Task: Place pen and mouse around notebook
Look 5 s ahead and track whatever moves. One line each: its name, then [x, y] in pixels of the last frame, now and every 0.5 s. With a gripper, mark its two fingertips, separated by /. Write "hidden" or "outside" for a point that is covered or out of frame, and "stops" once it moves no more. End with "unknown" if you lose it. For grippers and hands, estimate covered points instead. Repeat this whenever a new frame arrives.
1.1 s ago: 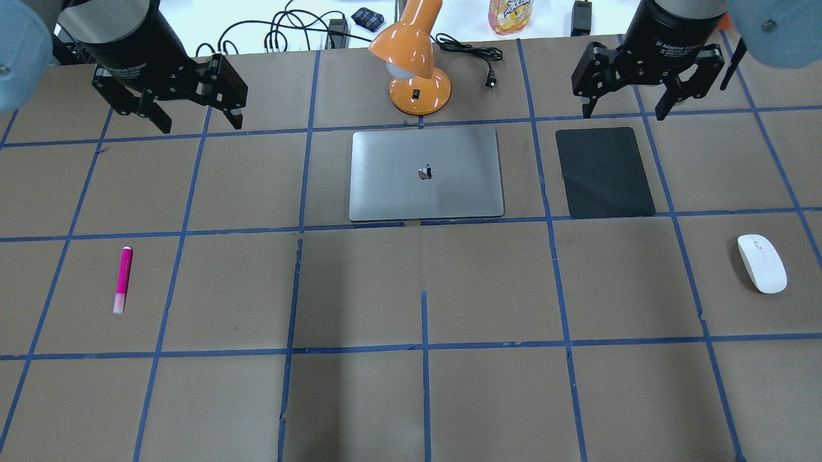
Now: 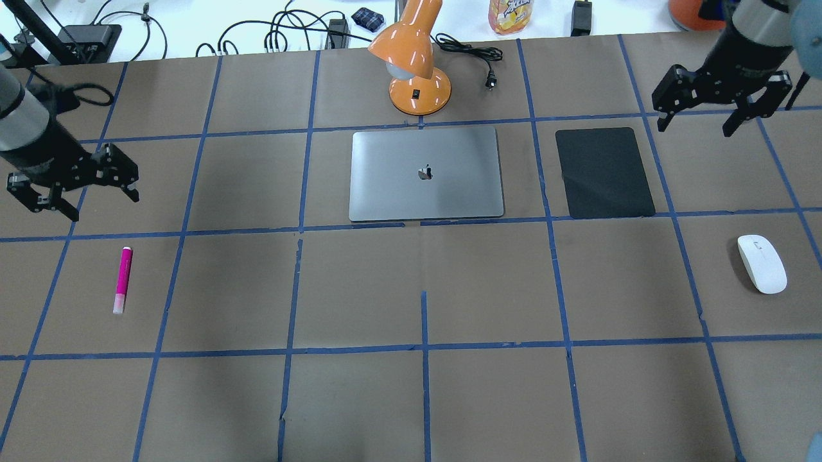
pink marker pen: [123, 280] [123, 280] [123, 280] [123, 280] [128, 272] [148, 265] [222, 266] [323, 271] [413, 274] [420, 273] [427, 272]
white computer mouse: [762, 263] [762, 263] [762, 263] [762, 263] [763, 259] [740, 224] [697, 198] [646, 180] [601, 164] stops
robot's left gripper: [82, 214]/[137, 197] [91, 256]/[138, 246] [95, 287]/[139, 276] [118, 285]/[137, 281] [129, 276]/[137, 274] [159, 270]/[167, 264] [263, 269]/[268, 261] [371, 278]/[372, 269] [418, 279]/[417, 270] [433, 278]/[431, 270] [432, 276]/[430, 268]
robot's right gripper: [663, 127]/[724, 131] [719, 198]/[772, 198] [748, 248]/[795, 244] [742, 262]/[784, 258] [746, 262]/[776, 259] [714, 211]/[745, 208] [621, 167]/[650, 165] [589, 162]/[617, 161] [586, 157]/[621, 157] [594, 138]/[642, 137] [590, 135]/[647, 135]

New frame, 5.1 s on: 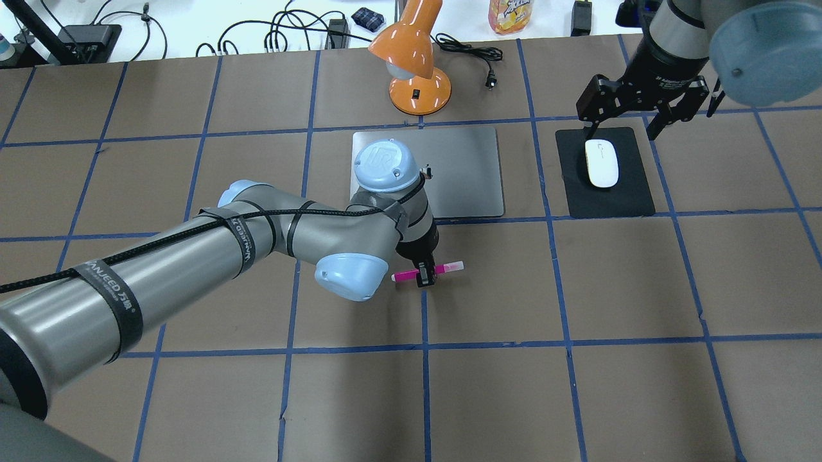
robot's left gripper: [431, 277]/[429, 269] [426, 282]/[426, 273] [418, 273]/[419, 247] [350, 236]/[363, 207] [265, 212]/[302, 183] [217, 191]/[270, 174] [190, 169]/[253, 165] [164, 153]/[230, 158] [177, 148]/[242, 150] stops
robot's right gripper: [589, 135]/[647, 136] [596, 129]/[662, 131] [574, 124]/[642, 128] [571, 122]/[640, 126] [572, 120]/[641, 124] stops

